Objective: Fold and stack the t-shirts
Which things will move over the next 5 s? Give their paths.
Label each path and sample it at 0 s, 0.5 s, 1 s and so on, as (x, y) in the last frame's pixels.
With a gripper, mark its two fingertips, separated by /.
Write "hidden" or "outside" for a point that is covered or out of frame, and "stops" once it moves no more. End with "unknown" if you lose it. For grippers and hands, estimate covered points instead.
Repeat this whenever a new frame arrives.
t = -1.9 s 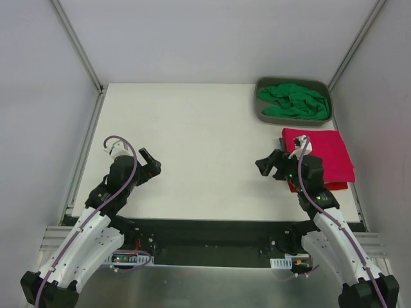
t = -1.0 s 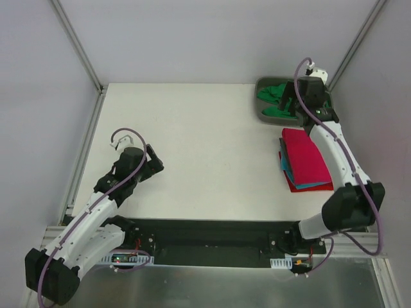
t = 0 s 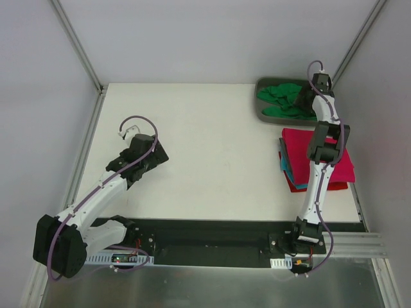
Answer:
green t-shirt: (294, 102) (289, 98) (264, 61) (214, 144) (214, 157) (214, 159) (214, 159) (213, 158) (204, 155) (209, 154) (199, 169)
robot's left gripper: (143, 164)/(164, 154) (143, 163)/(163, 153) (144, 171)/(163, 162) (143, 182)/(161, 172) (141, 193)/(160, 180) (162, 193)/(174, 185) (170, 189)/(171, 189) (167, 178)/(167, 177) (149, 148)/(149, 148) (100, 140)/(100, 140) (128, 150)/(128, 150)
robot's right gripper: (298, 106)/(311, 112) (299, 97)/(299, 97) (259, 46)/(259, 46) (221, 109)/(236, 107) (240, 158)/(260, 156) (251, 169)/(271, 169) (253, 175)/(274, 177) (260, 181)/(266, 182) (273, 144)/(273, 144) (328, 128)/(328, 128) (286, 149)/(286, 149)

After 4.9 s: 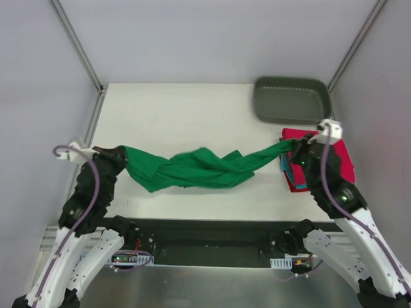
green t-shirt: (198, 168) (199, 176) (195, 161) (184, 165) (176, 170) (176, 166) (175, 164) (183, 150) (185, 147) (183, 149) (182, 149)
robot's left gripper: (120, 147)/(120, 146) (137, 163)/(138, 163) (83, 130)/(84, 130) (60, 94)/(61, 93) (116, 98)/(136, 89) (130, 139)/(150, 128) (142, 182)/(162, 171) (146, 160)/(165, 152) (139, 157)/(159, 150) (140, 189)/(159, 177) (143, 209)/(153, 200)
robot's right gripper: (294, 142)/(295, 142) (277, 169)/(277, 169) (320, 139)/(320, 139) (308, 140)/(308, 140) (268, 156)/(288, 161) (245, 160)/(263, 159) (227, 164)/(244, 165) (245, 155)/(262, 160) (249, 162)/(267, 168) (257, 160)/(276, 165) (259, 168)/(278, 173)

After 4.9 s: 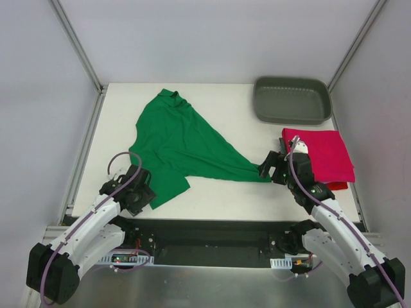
green t-shirt: (182, 149) (182, 149) (182, 148) (182, 147) (179, 149) (179, 150) (179, 150) (179, 150) (179, 149) (185, 147) (166, 166)
robot's left gripper: (142, 209)/(153, 199) (151, 206)/(157, 201) (156, 197)/(157, 196) (137, 174)/(137, 173) (117, 173)/(117, 172) (118, 175)/(118, 174) (118, 175)/(119, 174) (120, 174)/(120, 174) (120, 173)/(120, 173) (98, 123)/(98, 122) (25, 96)/(25, 96)
robot's right gripper: (259, 168)/(278, 172) (259, 169)/(279, 174) (260, 171)/(280, 176) (256, 185)/(276, 186) (251, 188)/(268, 188) (238, 203)/(252, 199) (239, 206)/(251, 201) (238, 204)/(247, 199) (245, 199)/(245, 199) (254, 141)/(254, 141) (291, 138)/(291, 138)

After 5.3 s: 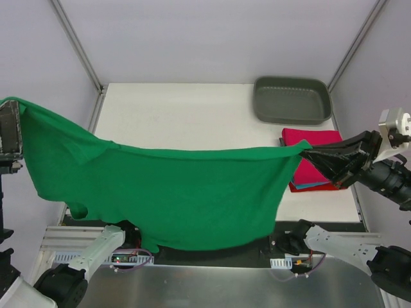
green t-shirt: (149, 183) (186, 171) (191, 164) (191, 160) (192, 163) (192, 166) (192, 167) (192, 169) stops
robot's left gripper: (13, 95)/(13, 94) (127, 67)/(128, 67) (162, 107)/(163, 107) (161, 106)/(161, 106) (153, 123)/(154, 123) (149, 134)/(150, 134) (144, 146)/(145, 145) (145, 154)/(145, 154) (140, 148)/(141, 147) (141, 159)/(141, 159) (141, 162)/(141, 162)
robot's right gripper: (298, 146)/(298, 146) (264, 119)/(264, 119) (251, 120)/(251, 120) (251, 118)/(251, 118) (253, 127)/(253, 127) (255, 128)/(255, 128) (256, 132)/(256, 132) (257, 131)/(257, 131) (257, 126)/(257, 126) (258, 128)/(258, 128) (258, 145)/(264, 144)

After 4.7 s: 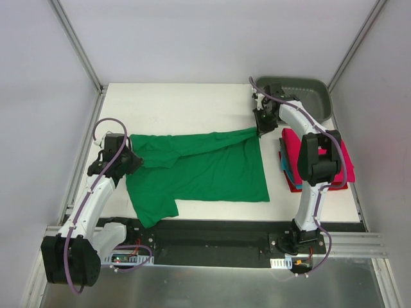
robot's left gripper: (141, 162)/(141, 161) (141, 163)/(141, 162) (142, 154)/(143, 153) (151, 137)/(152, 136) (150, 141)/(150, 141) (150, 143)/(151, 143) (150, 144)/(150, 144) (150, 145)/(150, 145) (149, 145)/(150, 145) (148, 148)/(149, 148) (148, 166)/(149, 166)
robot's right gripper: (259, 135)/(260, 135) (256, 144)/(269, 142) (230, 147)/(243, 141) (182, 163)/(191, 155) (163, 157)/(172, 153) (162, 161)/(171, 157) (167, 160)/(169, 159) (163, 162)/(168, 159) (167, 160)/(167, 160) (168, 156)/(168, 156) (172, 166)/(172, 166)

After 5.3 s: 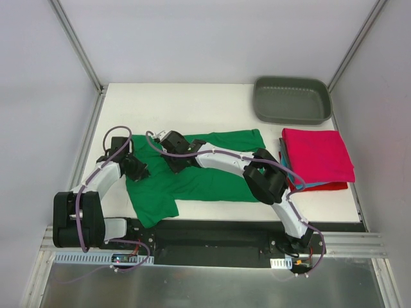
green t-shirt: (192, 172) (193, 173) (193, 173) (193, 173) (188, 174) (182, 174) (180, 174) (181, 174) (181, 174) (186, 175) (194, 175)
robot's left gripper: (148, 173)/(149, 173) (142, 178)/(145, 174) (126, 172)/(141, 154) (151, 159)/(168, 146) (143, 163)/(157, 149) (135, 160)/(150, 145) (125, 139)/(137, 129) (125, 143)/(135, 136) (126, 143)/(133, 138) (133, 146)/(139, 142) (138, 152)/(145, 149)
robot's right gripper: (173, 170)/(173, 170) (176, 177)/(180, 173) (197, 164)/(215, 153) (224, 140)/(243, 139) (231, 145)/(249, 146) (245, 142)/(263, 145) (250, 131)/(257, 130) (250, 139)/(256, 138) (252, 140)/(252, 140) (268, 141)/(268, 141) (267, 141)/(267, 141)

